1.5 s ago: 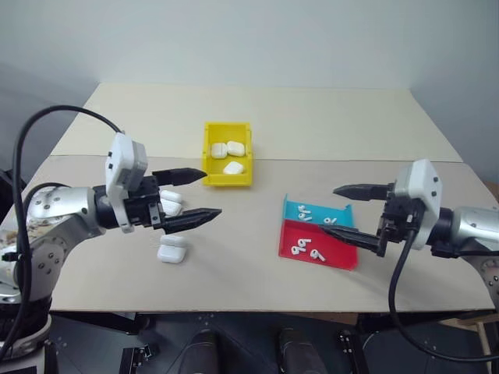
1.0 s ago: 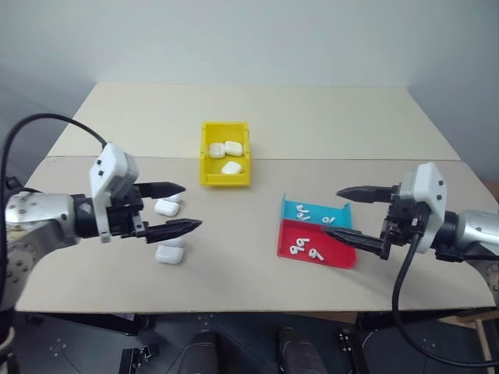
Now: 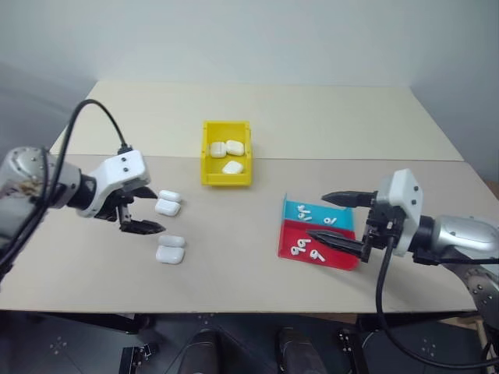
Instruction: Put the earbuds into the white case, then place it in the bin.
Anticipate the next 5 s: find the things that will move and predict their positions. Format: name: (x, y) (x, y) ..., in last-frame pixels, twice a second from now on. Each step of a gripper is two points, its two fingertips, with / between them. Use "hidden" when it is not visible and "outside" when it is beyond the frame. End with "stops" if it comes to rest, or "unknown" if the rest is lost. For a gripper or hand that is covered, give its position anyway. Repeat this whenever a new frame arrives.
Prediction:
white earbud case: (168, 203) (168, 203) (168, 203) (168, 203) (169, 203) (170, 202) (173, 201) (174, 201) (174, 201) (182, 206) (181, 214)
left gripper: (157, 196)/(166, 229) (162, 196)/(169, 219) (166, 195)/(171, 209) (161, 190)/(167, 201) (158, 182)/(158, 197) (154, 174)/(148, 193) (153, 187)/(141, 206) (158, 196)/(144, 215) (166, 196)/(148, 218) (180, 194)/(161, 217) (185, 199)/(156, 217)
right gripper: (321, 198)/(306, 231) (317, 200)/(302, 234) (313, 202)/(297, 236) (311, 203)/(293, 237) (308, 201)/(290, 235) (306, 199)/(288, 232) (305, 200)/(285, 232) (304, 201)/(284, 234) (304, 203)/(283, 235) (304, 204)/(284, 237) (303, 206)/(284, 241)

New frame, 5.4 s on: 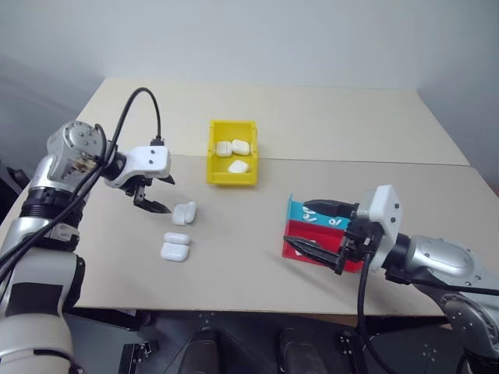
white earbud case: (184, 213) (184, 213) (184, 213) (182, 204) (180, 194) (194, 166) (228, 187) (232, 196) (235, 203) (233, 205) (231, 201)
white earbud: hidden hidden hidden hidden hidden (317, 255) (317, 255) (317, 255) (317, 255) (315, 253) (309, 248)
left gripper: (175, 183)/(172, 212) (184, 198)/(175, 226) (186, 203)/(180, 231) (184, 193)/(182, 221) (181, 184)/(184, 210) (193, 160)/(204, 184) (226, 179)/(239, 210) (230, 186)/(242, 218) (233, 192)/(246, 226) (231, 194)/(244, 227) (229, 191)/(242, 225)
right gripper: (302, 203)/(283, 238) (302, 202)/(283, 236) (303, 203)/(283, 238) (306, 201)/(287, 236) (308, 199)/(290, 234) (321, 192)/(305, 226) (327, 215)/(315, 245) (321, 231)/(313, 251) (320, 240)/(312, 256) (317, 245)/(310, 257) (311, 243)/(306, 251)

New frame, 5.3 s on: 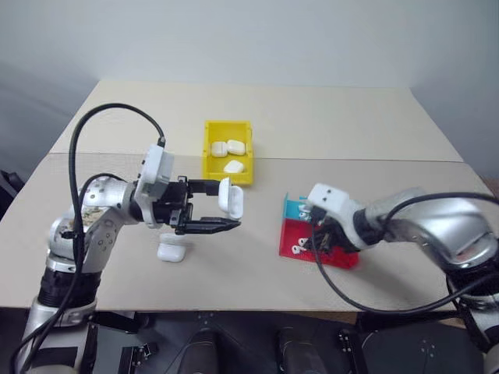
white earbud case: (231, 199) (251, 176) (277, 163) (287, 163) (287, 165) (288, 167) (286, 167) (282, 166) (278, 167) (277, 170) (276, 171)
white earbud: (305, 244) (302, 149) (300, 118) (301, 129) (298, 140) (295, 152) (291, 159) (288, 160) (284, 161) (283, 163) (281, 165)
left gripper: (228, 189)/(241, 223) (247, 167)/(262, 202) (273, 157)/(289, 189) (282, 158)/(299, 190) (283, 160)/(300, 193) (284, 162)/(301, 195) (282, 162)/(299, 195) (278, 161)/(295, 194) (274, 162)/(292, 195) (273, 164)/(291, 197) (271, 166)/(289, 199)
right gripper: (306, 241)/(303, 246) (303, 141)/(297, 149) (301, 106)/(292, 117) (301, 116)/(292, 128) (298, 128)/(289, 140) (295, 139)/(286, 152) (300, 138)/(287, 161) (317, 146)/(302, 183) (323, 174)/(324, 208) (310, 181)/(312, 208) (300, 187)/(301, 208)

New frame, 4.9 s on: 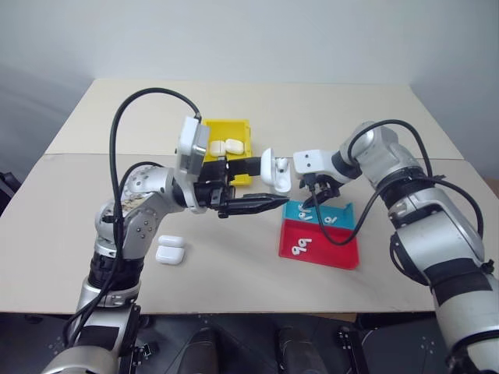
white earbud case: (276, 171) (275, 171) (275, 171) (275, 171) (276, 167) (276, 161) (277, 155) (278, 155) stops
white earbud: (281, 165) (281, 165) (281, 165) (281, 165) (281, 161) (282, 155) (283, 150) stops
white earbud: (303, 209) (303, 209) (303, 209) (301, 206) (303, 189) (307, 163) (306, 144) (291, 152) (289, 152) (290, 156) (290, 159)
left gripper: (271, 166)/(289, 199) (271, 166)/(289, 199) (271, 167)/(288, 199) (271, 167)/(288, 199) (271, 163)/(289, 195) (272, 156)/(290, 188) (273, 151)/(290, 182) (275, 151)/(292, 182) stops
right gripper: (300, 186)/(302, 207) (299, 192)/(300, 210) (300, 199)/(301, 212) (300, 201)/(300, 209) (304, 185)/(301, 191) (309, 159)/(301, 164) (310, 140)/(298, 144) (294, 147)/(282, 154) (293, 146)/(281, 153) (290, 149)/(279, 162) (286, 151)/(276, 171)

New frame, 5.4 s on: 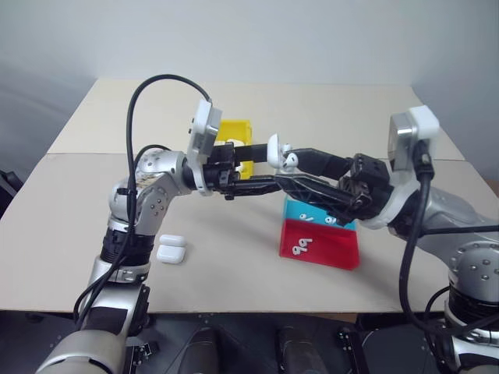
right gripper: (284, 153)/(274, 178) (292, 151)/(284, 172) (303, 148)/(297, 164) (313, 146)/(309, 157) (305, 161)/(302, 165) (298, 168)/(295, 173) (300, 167)/(296, 172) (300, 168)/(296, 173) (301, 173)/(297, 178) (306, 166)/(303, 171) (308, 165)/(305, 169)

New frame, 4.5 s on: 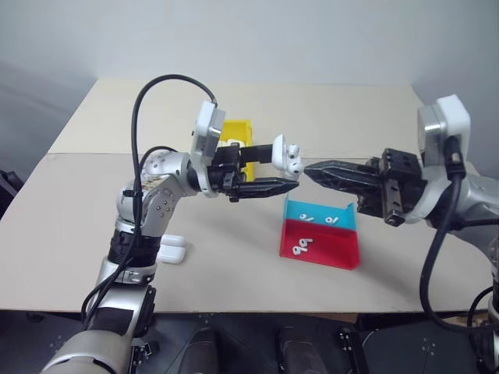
white earbud case: (286, 157) (286, 158) (285, 158) (285, 158) (285, 158) (285, 158) (286, 161) (289, 167) (294, 171) (295, 171) (262, 116)
white earbud: (293, 151) (293, 151) (291, 152) (291, 152) (291, 152) (291, 152) (292, 155) (294, 162) hidden hidden hidden
white earbud: (295, 168) (295, 168) (294, 168) (293, 167) (294, 165) (294, 164) (293, 169) (295, 176) (299, 177) hidden hidden
left gripper: (282, 153)/(299, 184) (282, 154)/(299, 184) (281, 154)/(298, 184) (281, 154)/(298, 184) (281, 154)/(297, 184) (281, 155)/(298, 185) (282, 157)/(298, 187) (285, 163)/(300, 191) (290, 164)/(305, 192) (290, 163)/(304, 190) (256, 114)/(278, 129)
right gripper: (306, 166)/(303, 171) (308, 165)/(305, 169) (308, 166)/(305, 171) (300, 168)/(297, 172) (301, 166)/(298, 170) (300, 167)/(296, 172) (298, 157)/(295, 162) (293, 136)/(291, 140) (268, 155)/(266, 159) (278, 145)/(276, 149) (334, 132)/(331, 136)

